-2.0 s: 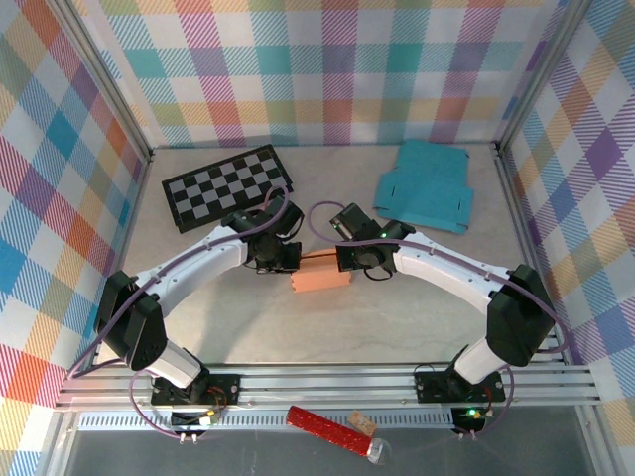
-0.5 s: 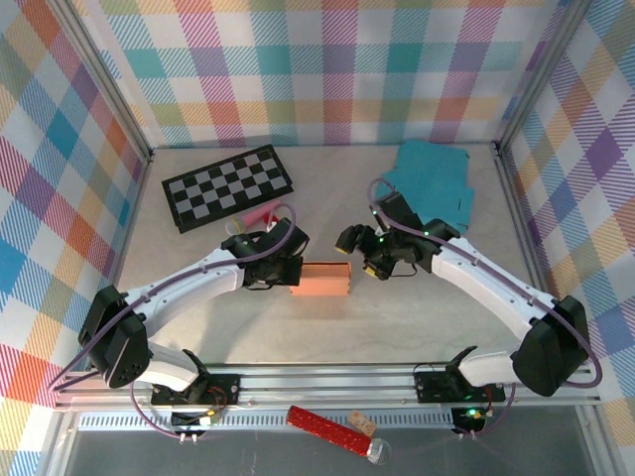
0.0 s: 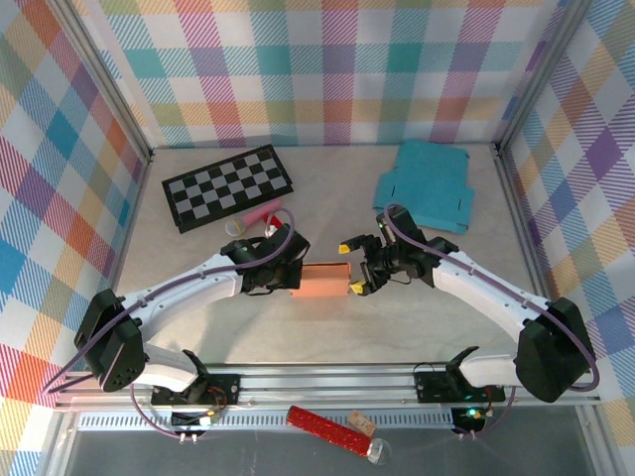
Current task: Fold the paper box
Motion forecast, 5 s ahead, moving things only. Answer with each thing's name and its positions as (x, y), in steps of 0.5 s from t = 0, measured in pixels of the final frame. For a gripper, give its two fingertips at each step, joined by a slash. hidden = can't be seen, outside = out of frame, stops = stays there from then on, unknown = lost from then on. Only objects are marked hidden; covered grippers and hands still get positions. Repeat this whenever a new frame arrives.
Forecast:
robot's left gripper: (288, 275)/(288, 275) (287, 276)/(290, 276) (283, 274)/(294, 274) (272, 275)/(289, 269) (281, 276)/(293, 270) (283, 279)/(292, 275) (284, 281)/(292, 277) (284, 281)/(292, 277) (285, 280)/(293, 276) (284, 282)/(291, 279) (285, 294)/(291, 291)
robot's right gripper: (342, 254)/(351, 282) (343, 269)/(349, 288) (342, 272)/(348, 288) (342, 273)/(349, 289) (342, 272)/(348, 288) (342, 273)/(349, 290) (348, 274)/(356, 291) (346, 282)/(354, 296) (347, 283)/(358, 299) (342, 261)/(350, 295) (338, 282)/(346, 309)

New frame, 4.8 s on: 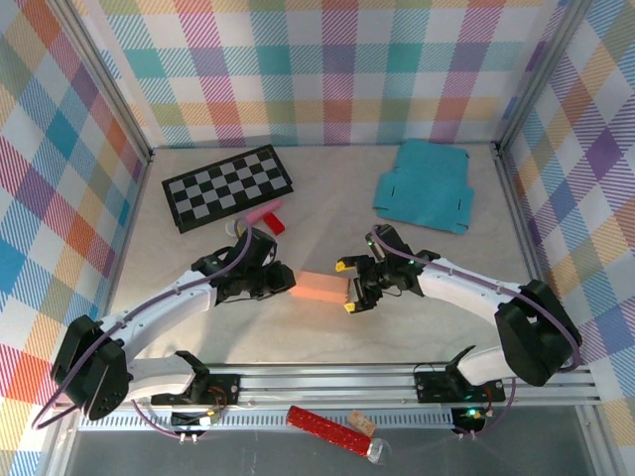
orange paper box: (319, 288) (316, 295) (315, 297) (304, 294) (278, 287) (252, 279) (242, 276) stops
blue paper box blank: (426, 187) (426, 187) (426, 187) (426, 187) (426, 187) (426, 187) (426, 187) (425, 188) (417, 210) (388, 242) (382, 248)
robot's left gripper: (285, 286)/(292, 283) (278, 307)/(285, 304) (283, 277)/(293, 272) (281, 255)/(291, 253) (250, 277)/(260, 274) (232, 285)/(243, 283) (257, 272)/(270, 268) (304, 253)/(315, 248) (307, 252)/(318, 247) (302, 272)/(311, 262) (317, 264)/(323, 256)
robot's right gripper: (338, 274)/(345, 304) (335, 292)/(346, 316) (333, 280)/(349, 295) (332, 302)/(347, 310) (288, 281)/(300, 285) (260, 276)/(274, 278) (326, 213)/(343, 222) (411, 202)/(421, 218) (398, 230)/(411, 244) (352, 262)/(367, 276) (372, 237)/(388, 251)

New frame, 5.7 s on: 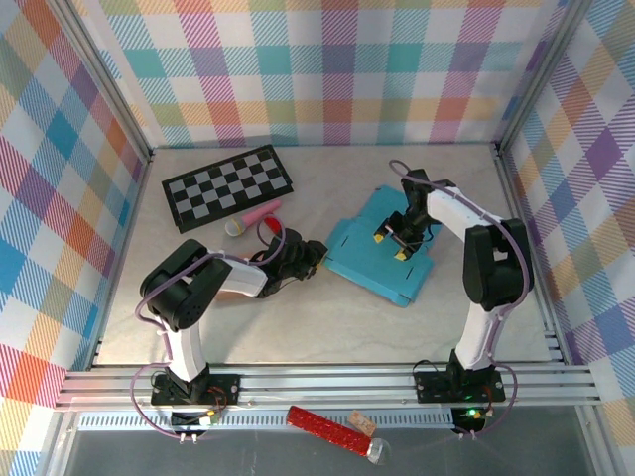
blue paper box blank: (383, 247) (382, 245) (380, 242) (378, 228) (375, 211) (377, 207) (379, 202) (386, 206) (386, 212) (381, 220) (384, 228)
robot's left gripper: (323, 257)/(326, 251) (324, 255)/(327, 250) (326, 249)/(326, 249) (324, 227)/(324, 227) (328, 221)/(328, 221) (328, 220)/(328, 220) (331, 227)/(331, 221) (312, 217)/(322, 205) (319, 216)/(336, 225) (328, 206)/(344, 216) (338, 217)/(338, 217)
robot's right gripper: (379, 242)/(395, 255) (377, 249)/(392, 261) (377, 247)/(393, 260) (367, 254)/(378, 276) (367, 231)/(372, 255) (371, 231)/(372, 238) (378, 220)/(378, 221) (399, 175)/(399, 176) (391, 169)/(391, 170) (385, 180)/(385, 180) (379, 177)/(380, 180)

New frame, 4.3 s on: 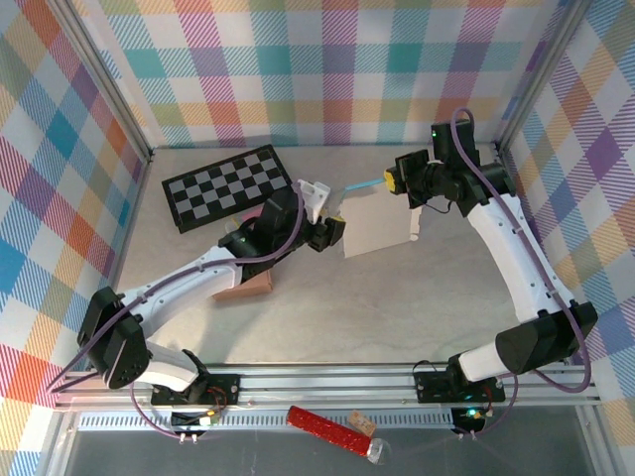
blue paper box blank: (378, 215) (386, 227) (382, 229) (380, 231) (380, 231) (379, 233) (373, 240) (366, 247) stops
robot's left gripper: (325, 212)/(342, 222) (339, 212)/(339, 212) (337, 220)/(337, 220) (336, 222)/(336, 222) (336, 222)/(336, 222) (334, 224)/(335, 224) (332, 227)/(333, 228) (294, 249)/(307, 254) (263, 246)/(274, 246) (280, 251)/(289, 251) (301, 252)/(309, 255)
robot's right gripper: (387, 178)/(387, 179) (385, 177)/(385, 178) (376, 171)/(380, 183) (374, 168)/(377, 179) (371, 173)/(373, 179) (371, 173)/(374, 180) (372, 183)/(372, 184) (354, 205)/(354, 205) (351, 212)/(351, 212) stops

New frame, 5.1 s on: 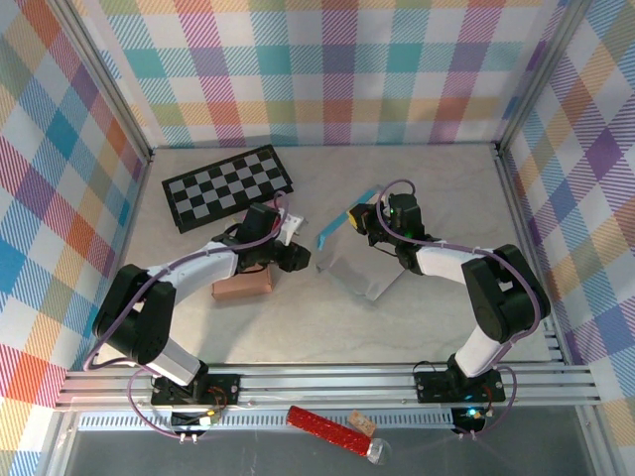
robot's left gripper: (303, 255)/(310, 258) (309, 261)/(317, 265) (316, 259)/(320, 261) (319, 259)/(324, 262) (323, 255)/(328, 258) (328, 253)/(334, 257) (322, 250)/(330, 254) (319, 238)/(327, 245) (320, 233)/(328, 242) (328, 243)/(335, 253) (333, 246)/(341, 256)
robot's right gripper: (350, 211)/(350, 212) (350, 211)/(350, 212) (349, 212)/(350, 212) (350, 212)/(350, 212) (353, 210)/(353, 210) (353, 210)/(353, 211) (353, 212)/(353, 212) (359, 201)/(359, 202) (370, 193)/(371, 194) (374, 200)/(375, 201) (374, 201)/(374, 202)

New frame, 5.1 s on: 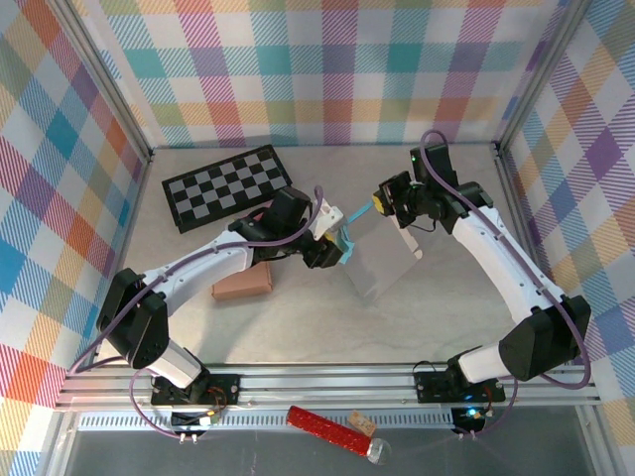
robot's left gripper: (334, 244)/(342, 255) (338, 245)/(346, 255) (335, 252)/(344, 261) (335, 252)/(344, 260) (330, 254)/(341, 262) (330, 254)/(340, 261) (329, 251)/(338, 256) (330, 250)/(337, 254) (332, 247)/(337, 248) (333, 240)/(335, 240) (334, 240)/(334, 240)
robot's right gripper: (374, 200)/(375, 201) (373, 203)/(374, 204) (368, 212)/(368, 212) (362, 210)/(363, 210) (360, 208)/(361, 209) (358, 210)/(358, 210) (358, 209)/(358, 209) (358, 209)/(358, 209) (360, 206)/(360, 206) stops

